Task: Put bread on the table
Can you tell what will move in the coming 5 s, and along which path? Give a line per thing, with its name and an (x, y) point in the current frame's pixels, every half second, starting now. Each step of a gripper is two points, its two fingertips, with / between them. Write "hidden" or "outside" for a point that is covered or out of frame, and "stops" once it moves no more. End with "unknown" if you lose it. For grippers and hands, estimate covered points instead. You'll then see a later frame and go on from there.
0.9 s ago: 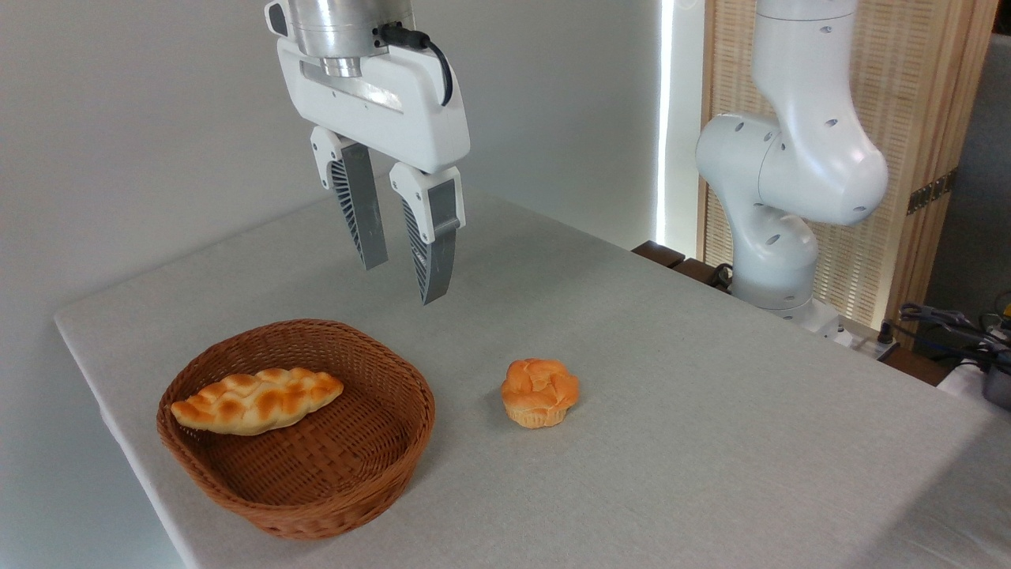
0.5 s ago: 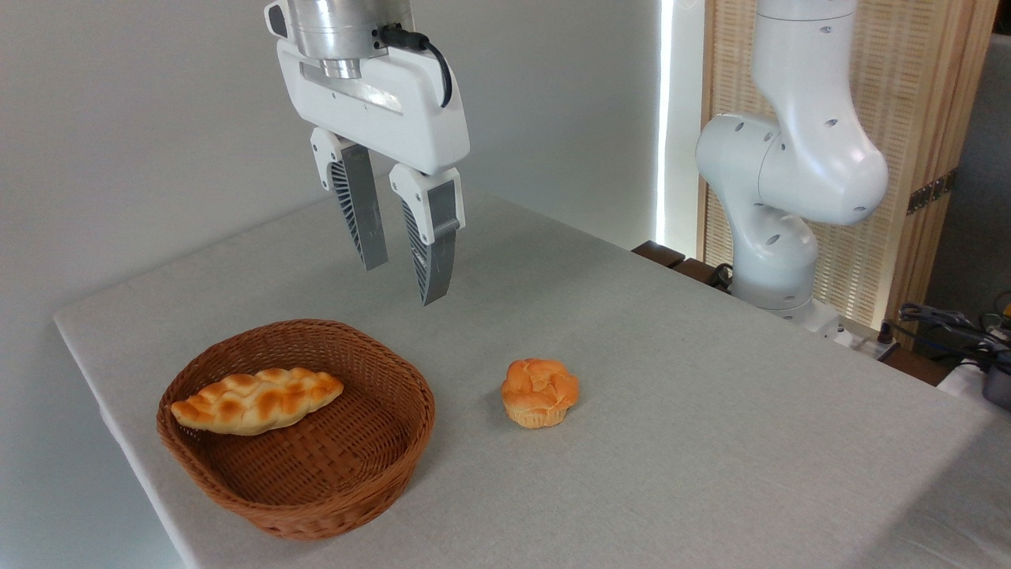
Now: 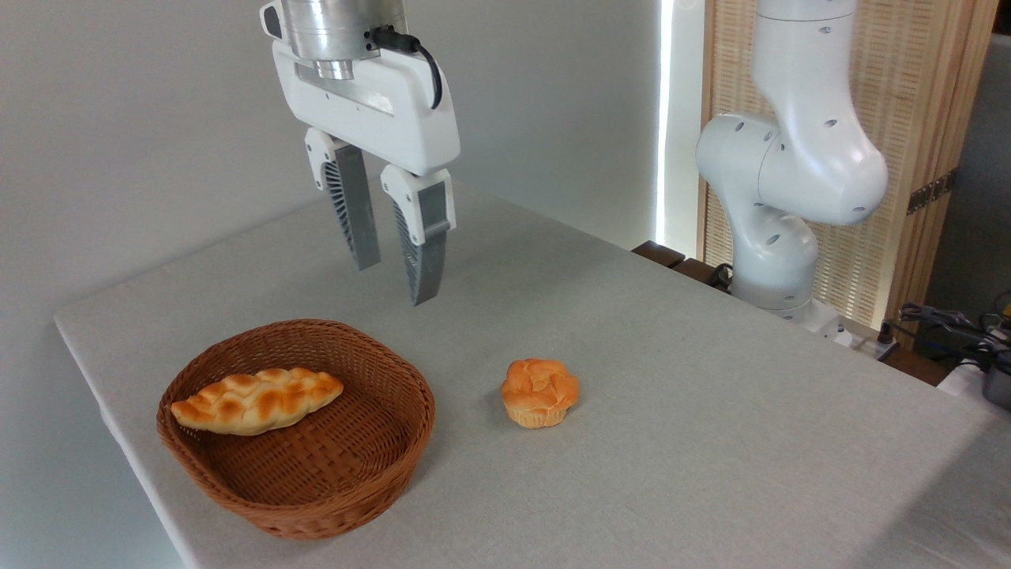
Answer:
long braided bread loaf: (258, 401) (258, 401) (258, 401) (258, 401) (258, 402) (259, 402) (260, 403) (315, 372) (383, 333) (438, 303) (442, 306)
robot gripper: (370, 266)/(425, 300) (265, 284)/(295, 327) (262, 342)/(277, 381) (263, 376)/(266, 412) (268, 386)/(266, 416) (272, 389)/(269, 415) (276, 391)/(273, 413) (326, 358)/(329, 378) (388, 315)/(399, 335) (438, 282)/(456, 302) (440, 286)/(460, 308)

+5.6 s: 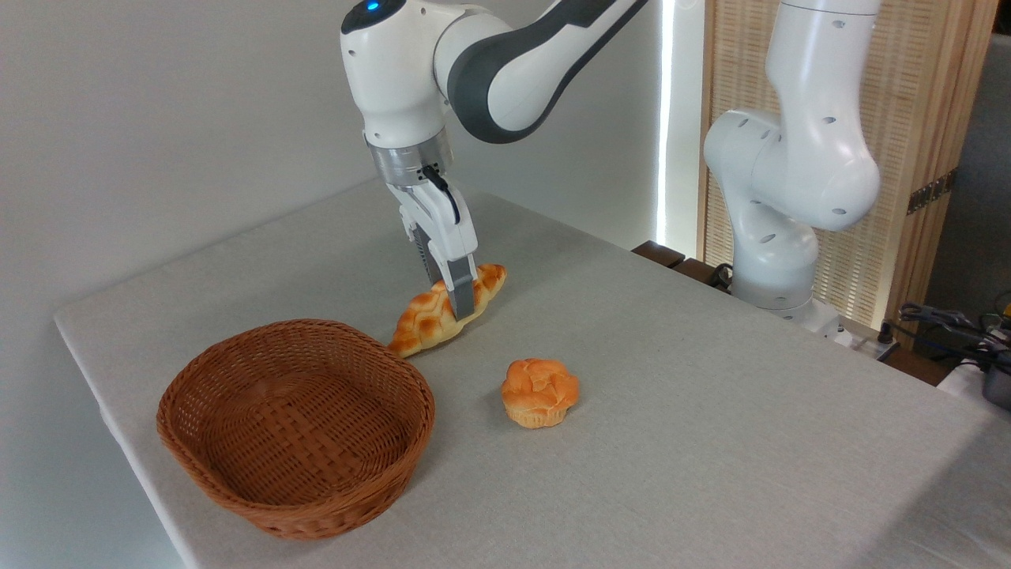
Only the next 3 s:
robot gripper: (442, 291)/(464, 316) (428, 278)/(458, 315) (349, 221)/(389, 262) (352, 235)/(397, 274) (355, 249)/(404, 285) (358, 260)/(411, 293) (360, 264)/(414, 296)

